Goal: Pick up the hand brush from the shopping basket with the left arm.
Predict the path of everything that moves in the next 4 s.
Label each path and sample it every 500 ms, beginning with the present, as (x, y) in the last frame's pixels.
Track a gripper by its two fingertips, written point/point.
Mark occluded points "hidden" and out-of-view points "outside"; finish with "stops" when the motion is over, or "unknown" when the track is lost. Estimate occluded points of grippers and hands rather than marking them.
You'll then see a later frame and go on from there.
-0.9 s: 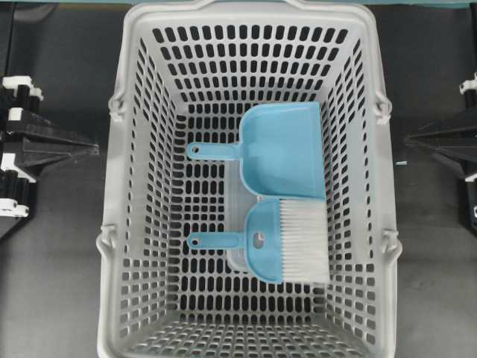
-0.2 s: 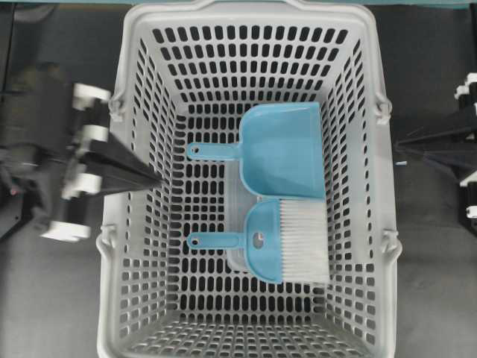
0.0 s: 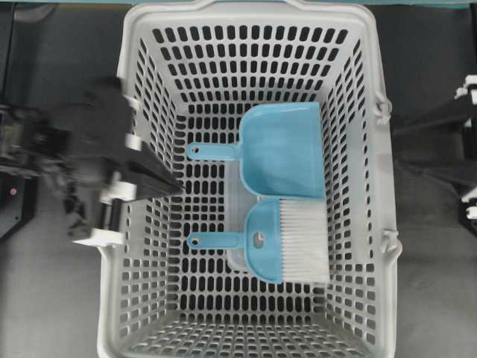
blue hand brush with white bristles: (265, 241) (265, 241) (265, 241) (265, 241) (265, 241) (265, 241) (266, 245) (269, 249) (273, 253)
robot's left gripper: (182, 188)/(181, 194) (205, 199)/(202, 219) (214, 209)/(215, 267) (218, 222)/(217, 278) (216, 225)/(214, 277) (217, 225)/(216, 275) (217, 241)/(216, 261) (218, 241)/(217, 261) (235, 238)/(233, 260)

